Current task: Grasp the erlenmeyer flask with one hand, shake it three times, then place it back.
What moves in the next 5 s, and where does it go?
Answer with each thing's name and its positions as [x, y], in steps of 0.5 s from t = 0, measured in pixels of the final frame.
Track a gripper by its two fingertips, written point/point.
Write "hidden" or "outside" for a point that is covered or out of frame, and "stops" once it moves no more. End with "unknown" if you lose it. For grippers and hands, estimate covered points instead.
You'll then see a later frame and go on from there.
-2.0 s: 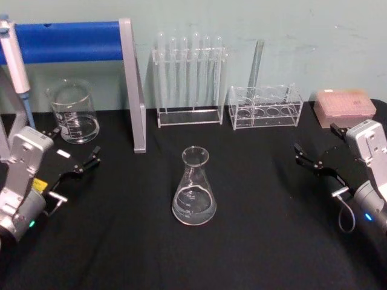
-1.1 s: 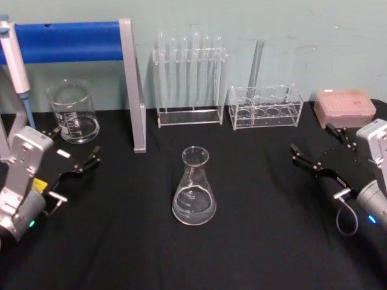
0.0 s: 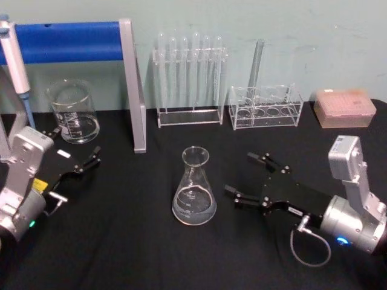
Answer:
glass erlenmeyer flask: [194, 189] [194, 189] [194, 189] [194, 189] [194, 189] [194, 189] [194, 189] [195, 188] [195, 188] [196, 187] [207, 150]
robot's right gripper: [228, 189]/[250, 158] [207, 189]/[226, 159] [193, 183]/[212, 154] [183, 182]/[202, 153] [182, 181]/[201, 153] [182, 181]/[202, 152] [182, 180]/[201, 153] [186, 174]/[197, 158] [187, 173]/[196, 160] [189, 169]/[198, 157] [202, 127]/[213, 116]

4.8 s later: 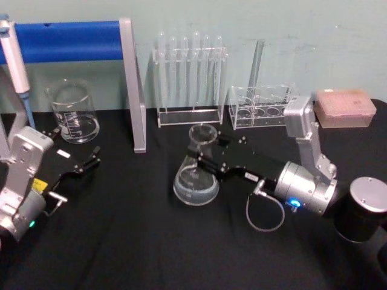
glass erlenmeyer flask: [198, 167] [222, 124] [233, 123] [208, 137] [183, 150] [175, 155] [239, 124] [242, 127] [232, 135] [176, 160] [181, 151]
robot's right gripper: [193, 148]/[203, 136] [223, 101]/[237, 92] [233, 100]/[248, 92] [196, 119]/[210, 107] [151, 150]/[162, 134] [171, 131]/[183, 117] [241, 101]/[257, 92] [279, 97]/[296, 91] [229, 113]/[245, 103] [170, 139]/[183, 126] [170, 133]/[183, 120]

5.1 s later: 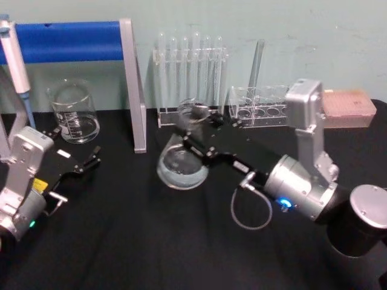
glass erlenmeyer flask: [184, 148] [264, 123] [271, 127] [216, 146] [193, 154] [241, 138] [282, 126] [263, 130] [214, 140] [183, 147] [186, 149]
robot's right gripper: [182, 126]/[196, 114] [266, 100]/[283, 92] [285, 102]/[302, 95] [212, 123]/[226, 112] [181, 137]/[194, 124] [240, 113]/[256, 103] [295, 101]/[312, 95] [258, 105]/[274, 96] [194, 121]/[208, 109] [179, 127]/[192, 114] [181, 128]/[194, 116]

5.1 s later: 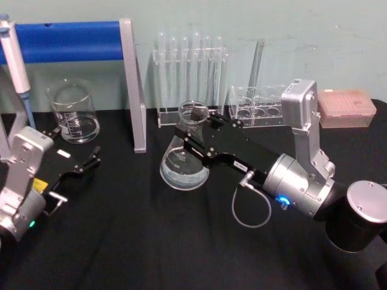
glass erlenmeyer flask: [186, 149] [194, 153] [199, 167] [195, 172] [192, 177] [188, 181] [185, 186] [183, 189] stops
robot's right gripper: [182, 128]/[195, 116] [189, 132]/[202, 120] [192, 148]/[204, 135] [192, 157]/[203, 144] [186, 160]/[196, 147] [178, 165]/[188, 152] [176, 170]/[185, 156] [173, 173]/[182, 159] stops

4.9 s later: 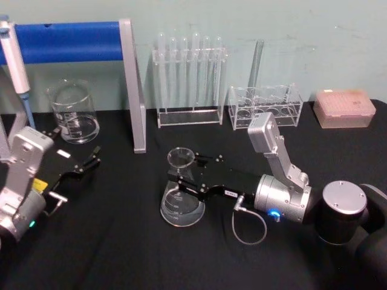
robot's right gripper: [174, 174]/[182, 161] [172, 177]/[183, 160] [169, 183]/[188, 154] [169, 183]/[188, 154] [175, 191]/[193, 160] [201, 200]/[220, 169] [236, 166]/[264, 144] [241, 135]/[274, 121] [238, 136]/[270, 126] [234, 140]/[266, 130] [235, 139]/[266, 129]

